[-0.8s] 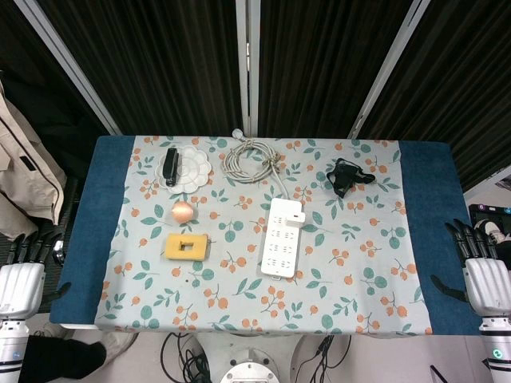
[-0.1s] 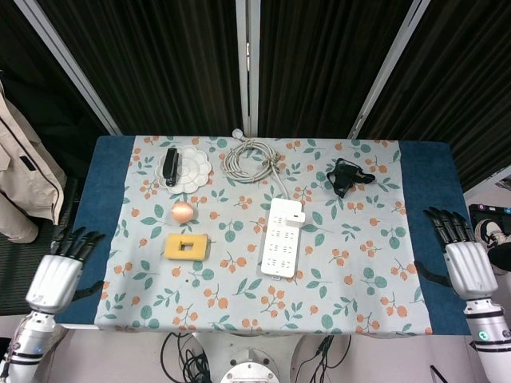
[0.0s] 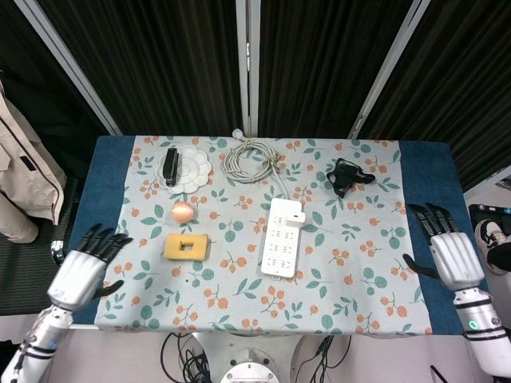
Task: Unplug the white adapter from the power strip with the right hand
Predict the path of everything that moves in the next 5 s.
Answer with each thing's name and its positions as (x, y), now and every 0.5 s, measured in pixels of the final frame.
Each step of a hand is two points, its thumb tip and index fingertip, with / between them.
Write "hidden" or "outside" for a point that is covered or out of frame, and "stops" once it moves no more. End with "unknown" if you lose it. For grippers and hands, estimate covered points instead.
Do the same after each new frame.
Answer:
white adapter: (295, 219) (295, 219) (295, 219) (295, 219) (295, 219) (296, 220) (299, 220) (302, 220) (303, 213) (327, 231) (318, 215)
left hand: (123, 282)/(132, 239) (222, 302)/(255, 276) (248, 301)/(281, 278) (253, 298)/(284, 274) (255, 297)/(284, 272) (253, 295)/(282, 269) (251, 294)/(280, 267) (251, 293)/(280, 266) (250, 294)/(279, 267) (235, 278)/(262, 247) (152, 239)/(159, 196)
right hand: (404, 255)/(409, 205) (325, 231)/(310, 188) (303, 231)/(283, 194) (297, 228)/(285, 206) (294, 227)/(285, 212) (296, 227)/(286, 214) (299, 227)/(289, 214) (302, 227)/(292, 213) (305, 221)/(295, 207) (327, 238)/(318, 223) (349, 234)/(338, 191)

